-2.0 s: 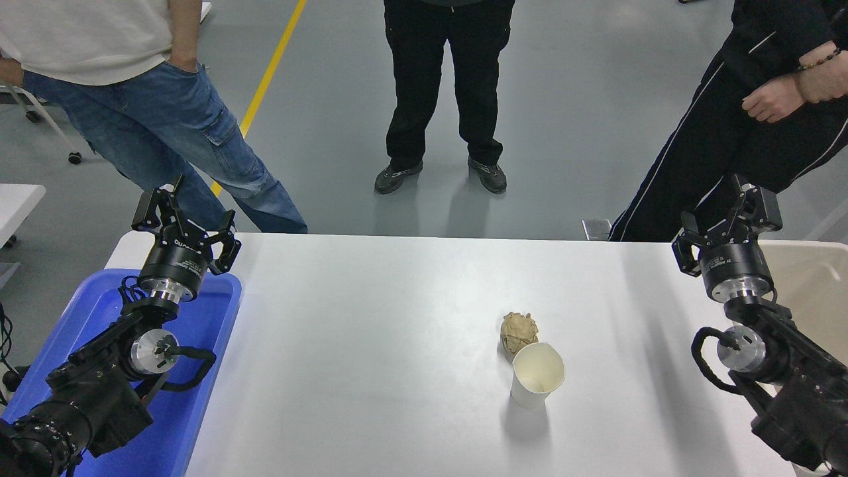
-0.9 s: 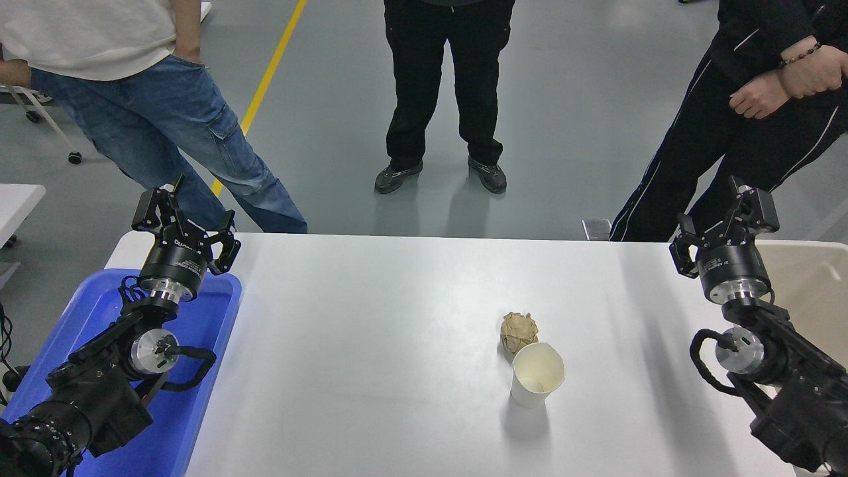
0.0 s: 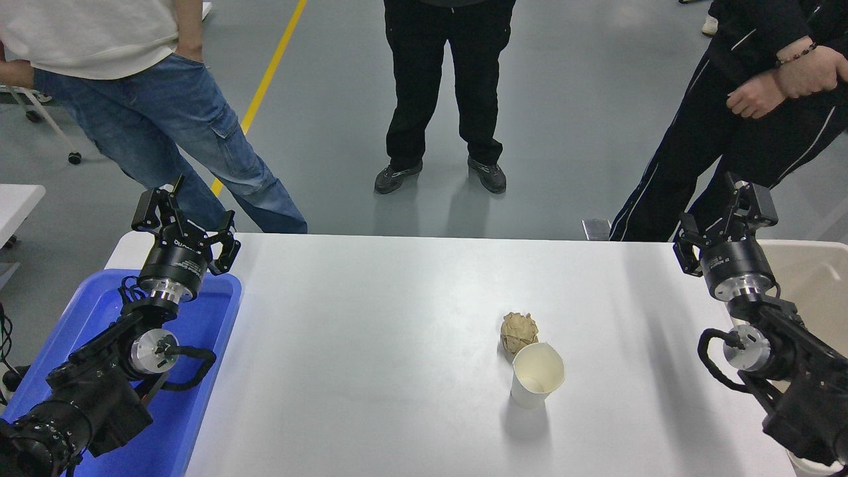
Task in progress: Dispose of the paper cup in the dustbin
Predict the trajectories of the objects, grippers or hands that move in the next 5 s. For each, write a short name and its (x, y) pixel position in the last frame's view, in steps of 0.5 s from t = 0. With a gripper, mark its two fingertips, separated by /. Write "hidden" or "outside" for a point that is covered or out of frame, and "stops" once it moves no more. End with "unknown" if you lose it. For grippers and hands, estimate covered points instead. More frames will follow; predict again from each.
white paper cup: (537, 374) (537, 374) (537, 374) (537, 374) (537, 374) (537, 374) (540, 374) (548, 374) (553, 363) (555, 315) (590, 212)
robot's right gripper: (732, 169)/(689, 206) (649, 136)/(647, 177) (577, 197)/(614, 201) (556, 291)/(593, 273) (547, 364)/(580, 338) (546, 381)/(579, 358) (543, 375)/(577, 356) (558, 368)/(558, 368) (554, 369)/(554, 369) (551, 338)/(551, 338) (589, 225)/(589, 225)

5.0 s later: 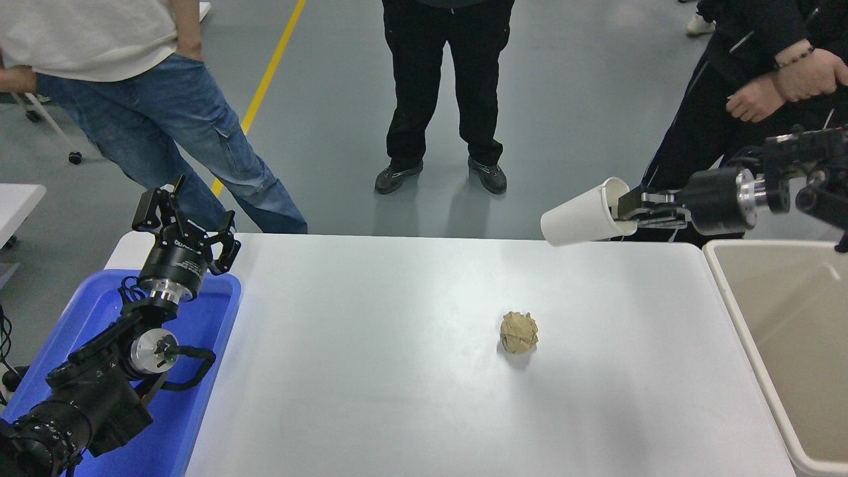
white paper cup: (590, 213) (618, 161) (738, 149) (843, 199) hidden hidden (824, 333) hidden hidden hidden hidden
robot's right gripper: (588, 227)/(588, 227) (624, 165)/(624, 165) (746, 154)/(746, 154) outside outside outside (839, 342)/(839, 342) (831, 313)/outside (841, 240)/outside outside outside/(819, 64)

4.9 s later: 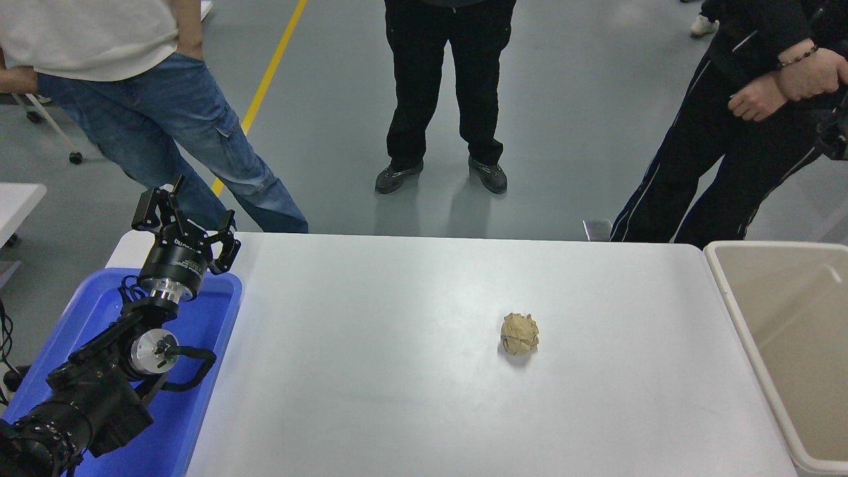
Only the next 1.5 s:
robot's right gripper: outside/(821, 77) outside/(801, 70) (776, 132)/(721, 172) (750, 170)/(699, 206)

